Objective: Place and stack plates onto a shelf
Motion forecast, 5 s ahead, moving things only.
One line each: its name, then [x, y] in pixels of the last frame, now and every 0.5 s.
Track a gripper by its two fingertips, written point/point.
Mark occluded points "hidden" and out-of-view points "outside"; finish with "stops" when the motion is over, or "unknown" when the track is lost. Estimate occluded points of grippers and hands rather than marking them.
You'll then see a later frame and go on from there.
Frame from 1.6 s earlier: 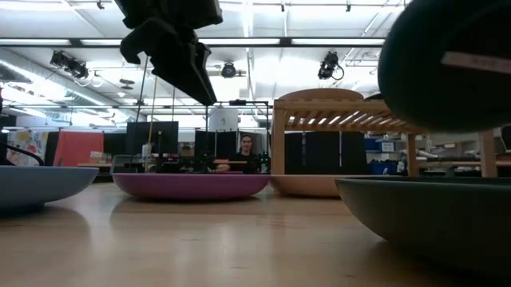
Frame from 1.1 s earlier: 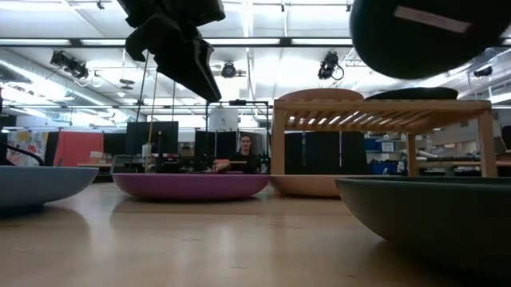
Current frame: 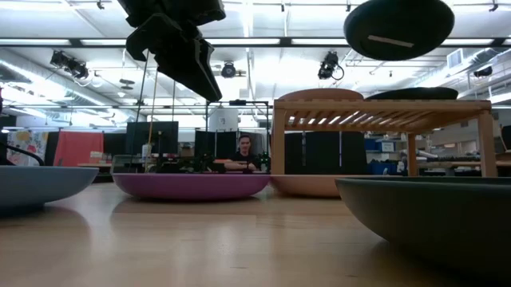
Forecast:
dark green plate: [399, 27] [409, 44] [418, 61] [428, 77] [418, 79] [410, 81] [411, 82] [412, 84] [411, 90] stops
robot's left gripper: [220, 99]/[217, 100] [220, 99]/[216, 100] [220, 99]/[216, 100] [220, 99]/[216, 100] [220, 99]/[216, 100] [220, 99]/[216, 100] [220, 99]/[216, 100] [220, 99]/[216, 100] [220, 99]/[216, 100] [220, 99]/[216, 100] [208, 98]/[204, 97]
robot's right gripper: [410, 7]/[410, 7] [407, 27]/[407, 27] [431, 50]/[430, 50] [435, 70]/[435, 70] [422, 70]/[422, 70] [416, 73]/[415, 73] [416, 75]/[416, 75] [417, 75]/[416, 75] [417, 75]/[414, 74] [417, 75]/[414, 74] [418, 63]/[413, 66]

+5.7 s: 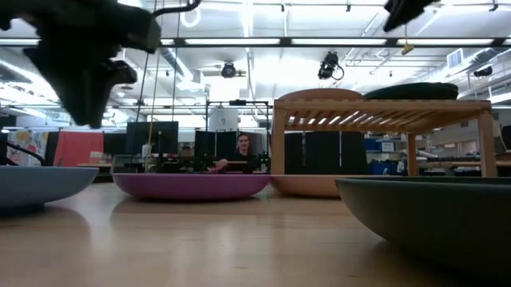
light blue plate: [6, 187] [6, 187] [6, 187] [9, 187] [13, 187] [17, 187] [25, 129] [34, 58] [142, 20] [241, 10] [276, 24]
robot's left gripper: [95, 128]/[83, 125] [52, 165]/[37, 166] [51, 171]/[37, 173] [69, 172]/[56, 173] [67, 188]/[55, 190] [66, 188]/[57, 189] [19, 188]/[19, 188] [20, 127]/[20, 126] [169, 46]/[169, 45] [236, 44]/[236, 44] [245, 58]/[245, 58]
robot's right gripper: [394, 22]/[386, 30] [394, 9]/[382, 19] [395, 26]/[381, 35] [404, 47]/[386, 54] [405, 47]/[386, 54] [405, 47]/[386, 54] [405, 47]/[386, 54] [419, 52]/[399, 60] [426, 57]/[405, 64] [440, 66]/[418, 72] [441, 66]/[419, 72]

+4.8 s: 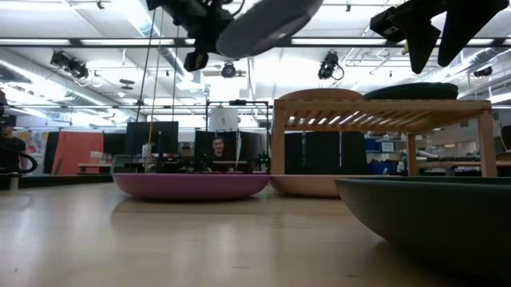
light blue plate: [270, 23] [285, 25] [299, 43] [309, 61] [311, 67] [311, 69] [312, 73] [314, 79] [315, 88] [316, 95] [317, 93]
robot's left gripper: [239, 58]/[239, 58] [252, 52]/[252, 52] [266, 72]/[267, 72] [277, 89]/[278, 88] [279, 94]/[279, 94] [278, 94]/[279, 94] [278, 95]/[278, 95] [277, 96]/[278, 94] [277, 96]/[278, 94] [275, 98]/[280, 91] [276, 97]/[282, 87]

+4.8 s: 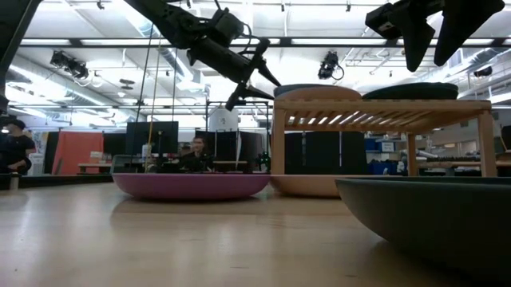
robot's left gripper: [276, 98]/[282, 88] [274, 99]/[281, 89] [271, 95]/[277, 85] [253, 66]/[258, 57] [246, 38]/[247, 28] [242, 67]/[240, 57] [242, 82]/[239, 73] [246, 76]/[242, 66] stops
robot's right gripper: [437, 65]/[414, 70] [436, 65]/[414, 70] [435, 64]/[415, 71] [436, 57]/[419, 67] [429, 24]/[416, 43] outside/[436, 17] outside/[453, 8] [498, 96]/[480, 116] [487, 135]/[472, 150] [473, 150]/[459, 164] [488, 207]/[470, 215]

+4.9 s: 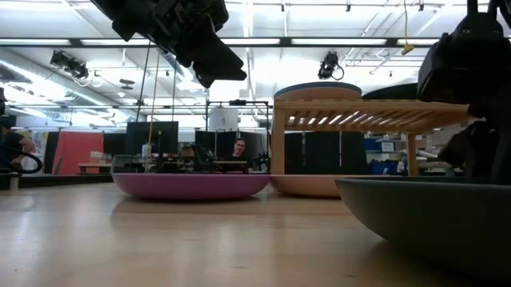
gray-green plate: [473, 219] [480, 219] [498, 215] [459, 62] [438, 6] [400, 0] [391, 13] [407, 38] [415, 54] [408, 63] [406, 69]
robot's right gripper: [488, 207]/[469, 215] [482, 210]/[479, 211] [481, 203]/[481, 203] [444, 121]/[443, 122] [425, 44]/[425, 44] outside [402, 6]/[403, 6] [421, 19]/[421, 19] [430, 33]/[430, 33] [426, 47]/[426, 47] [422, 57]/[422, 57]

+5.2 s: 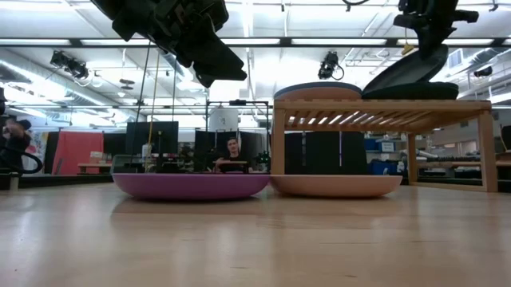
gray-green plate: [405, 72] [405, 72] [407, 79] [410, 89] stops
robot's left gripper: [246, 77]/[242, 67] [246, 77]/[242, 67] [246, 77]/[242, 67] [246, 77]/[242, 67] [246, 77]/[242, 67] [246, 77]/[242, 67] [259, 53]/[256, 41] [266, 34]/[264, 23] [317, 41]/[318, 32] [335, 119]/[335, 120] [311, 178]/[308, 182]
robot's right gripper: [422, 58]/[423, 58] [422, 58]/[423, 58] [419, 58]/[426, 57] [416, 59]/[429, 57] [417, 59]/[431, 57] [423, 54]/[436, 54] [402, 37]/[409, 46] [361, 4]/[359, 23] [365, 1]/[358, 22] outside/[357, 1] outside/[356, 1]

